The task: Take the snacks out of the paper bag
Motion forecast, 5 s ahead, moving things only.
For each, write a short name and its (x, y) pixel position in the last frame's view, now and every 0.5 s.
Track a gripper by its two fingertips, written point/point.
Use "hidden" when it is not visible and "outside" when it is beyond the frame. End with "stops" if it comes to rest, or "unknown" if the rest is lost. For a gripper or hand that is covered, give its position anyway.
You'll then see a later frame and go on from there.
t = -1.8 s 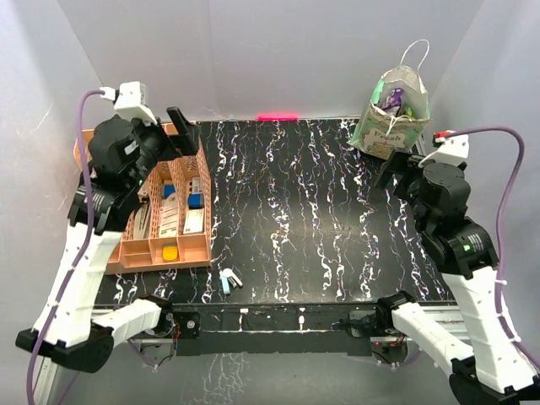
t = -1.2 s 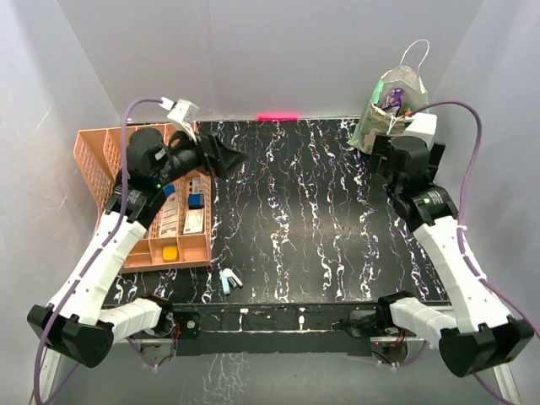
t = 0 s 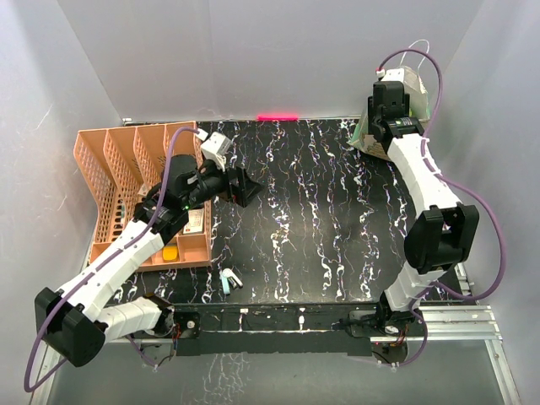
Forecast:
green paper bag: (391, 117) (391, 117) (386, 121) (364, 143) (353, 154) (353, 154) (353, 154) (353, 154) (353, 154) (358, 167) (366, 185)
purple Fox's candy packet: hidden hidden (393, 104) hidden hidden hidden (359, 142) (359, 142) (359, 142) (367, 154) (377, 170)
small red snack packet: hidden hidden hidden hidden hidden hidden (339, 150) (339, 150) (339, 150) (349, 158) (362, 168)
blue snack packet: hidden hidden hidden hidden hidden hidden (337, 136) (337, 136) (337, 136) (357, 151) (384, 171)
robot's left gripper: (241, 173)/(264, 185) (242, 175)/(265, 187) (243, 176)/(266, 188) (244, 177)/(266, 188) (245, 178)/(267, 189) (246, 180)/(268, 191) (247, 181)/(269, 192) (247, 182)/(269, 192) (248, 183)/(269, 193) (249, 185)/(270, 194) (262, 180)/(282, 185)
robot's right gripper: (383, 125)/(399, 124) (391, 126)/(393, 126) (364, 136)/(365, 136) (316, 149)/(317, 149) (295, 136)/(309, 133) (337, 118)/(371, 116) (388, 101)/(413, 109) (387, 104)/(395, 111) (389, 98)/(390, 98) (392, 109)/(393, 109) (393, 142)/(393, 142)

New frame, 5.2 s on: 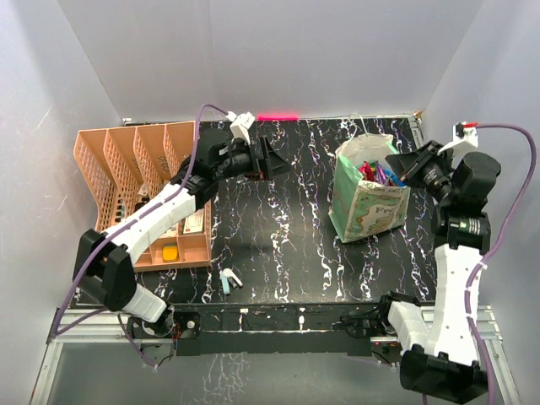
green paper bag: (369, 191) (369, 196) (370, 209) (371, 214) (371, 214) (371, 214) (371, 218) (372, 204) (388, 180) (378, 195) (368, 205)
purple Fox's candy packet: (381, 175) (382, 190) (384, 205) (385, 210) (386, 210) (386, 210) (384, 204) (378, 182) (393, 172) (375, 188) (363, 197)
small red snack packet: (367, 172) (368, 181) (369, 194) (369, 199) (370, 199) (370, 199) (366, 198) (359, 182) (370, 184) (362, 203) (356, 211)
blue snack packet: (393, 178) (392, 182) (393, 196) (394, 200) (395, 201) (395, 202) (396, 204) (381, 179) (376, 157) (362, 176) (351, 184)
robot's left gripper: (278, 168)/(295, 169) (313, 169)/(328, 166) (340, 149)/(356, 146) (356, 154)/(364, 152) (363, 158)/(372, 154) (368, 154)/(368, 154) (357, 144)/(357, 144) (346, 151)/(346, 151) (368, 171)/(368, 171) (338, 228)/(338, 228) (318, 258)/(319, 259)
robot's right gripper: (388, 155)/(389, 156) (389, 193)/(390, 193) (404, 206)/(405, 206) (406, 208)/(407, 209) (408, 210)/(409, 210) (408, 211)/(409, 211) (420, 196)/(421, 196) (420, 142)/(421, 142) (444, 116)/(445, 116) (379, 155)/(379, 155) (352, 187)/(353, 187)

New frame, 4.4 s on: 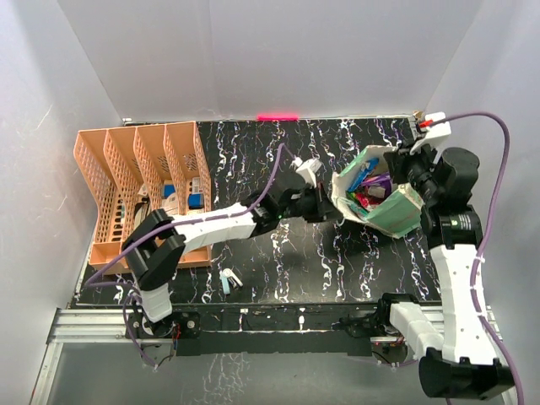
green paper bag: (380, 193) (370, 203) (361, 212) (357, 217) (357, 219) (358, 220) stops
purple Fox's candy packet: (377, 186) (365, 195) (353, 203) (346, 211) (344, 219) (342, 226) (340, 227) (340, 227) (343, 223) (345, 220) (346, 225)
small red snack packet: (363, 201) (357, 210) (351, 218) hidden hidden hidden hidden hidden hidden hidden (344, 238)
blue snack packet: (364, 174) (353, 182) (343, 191) hidden hidden hidden hidden (334, 201) (332, 205) (332, 208) (335, 202)
robot's left gripper: (342, 216)/(342, 216) (325, 255)/(325, 256) (280, 260)/(293, 268) (301, 226)/(316, 237) (337, 210)/(344, 219) (355, 194)/(365, 204) (332, 208)/(345, 223) (325, 222)/(333, 241) (335, 229)/(341, 249) (343, 229)/(344, 233) (332, 229)/(332, 229)
robot's right gripper: (386, 152)/(387, 152) (353, 180)/(354, 180) (353, 192)/(353, 191) (348, 197)/(349, 197) (350, 194)/(351, 194) (353, 193)/(354, 192) (353, 193)/(354, 192) (354, 192)/(354, 192) (354, 191)/(354, 191) (354, 191)/(355, 191) (360, 188)/(360, 188)

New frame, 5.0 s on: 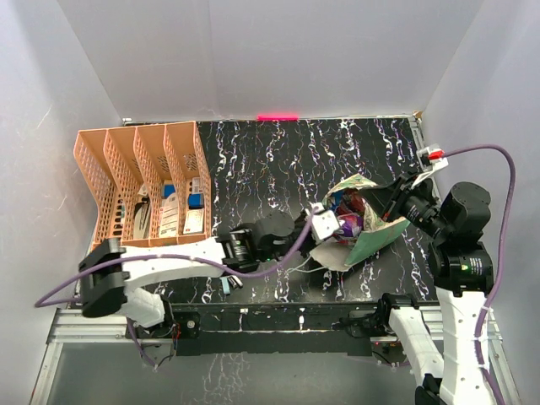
purple Fox's candy packet: (346, 225) (278, 220) (273, 185) (269, 165) stops
blue snack packet: (335, 202) (333, 209) (333, 214) stops
robot's left gripper: (330, 229)/(330, 229) (269, 220)/(269, 220) (255, 179)/(255, 179) (264, 158)/(264, 158) (264, 166)/(268, 172) (262, 155)/(283, 168) (290, 233)/(302, 255) (334, 250)/(337, 274) (348, 238)/(347, 256) (345, 233)/(345, 241) (344, 238)/(344, 238)

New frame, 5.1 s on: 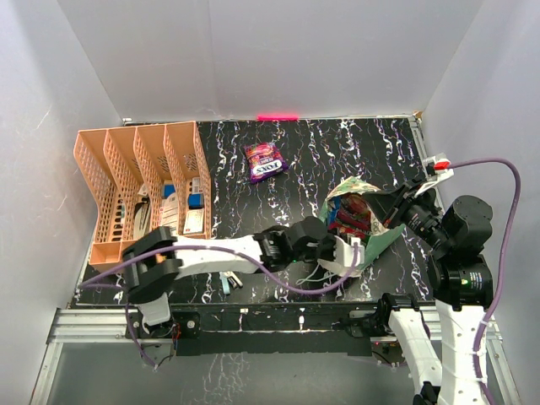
small red snack packet: (348, 232) (302, 224) (257, 151) hidden (262, 156) stops
robot's left gripper: (340, 237)/(340, 237) (288, 226)/(288, 226) (255, 172)/(255, 172) (263, 151)/(263, 151) (268, 155)/(268, 155) (262, 156)/(271, 167) (256, 148)/(271, 159) (309, 230)/(315, 245) (331, 234)/(339, 240) (331, 222)/(347, 230) (330, 207)/(344, 213)

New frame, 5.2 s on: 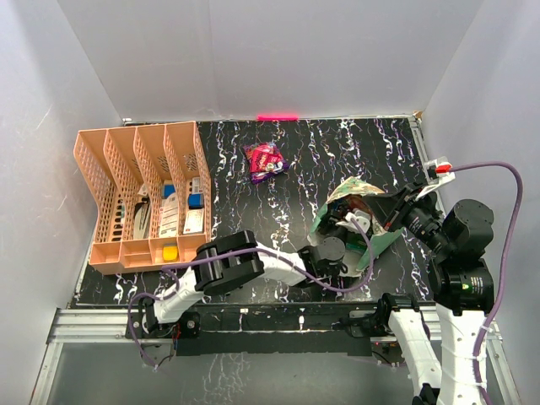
blue snack packet: hidden (339, 208) (333, 223) hidden hidden (269, 144) (269, 147) (268, 149) stops
robot's left gripper: (329, 204)/(340, 208) (336, 206)/(336, 206) (324, 229)/(324, 229) (265, 212)/(265, 212) (257, 154)/(257, 154) (262, 146)/(262, 146) (268, 147)/(268, 147) (266, 148)/(270, 156) (272, 188)/(282, 203) (318, 269)/(321, 283) (346, 230)/(346, 237)

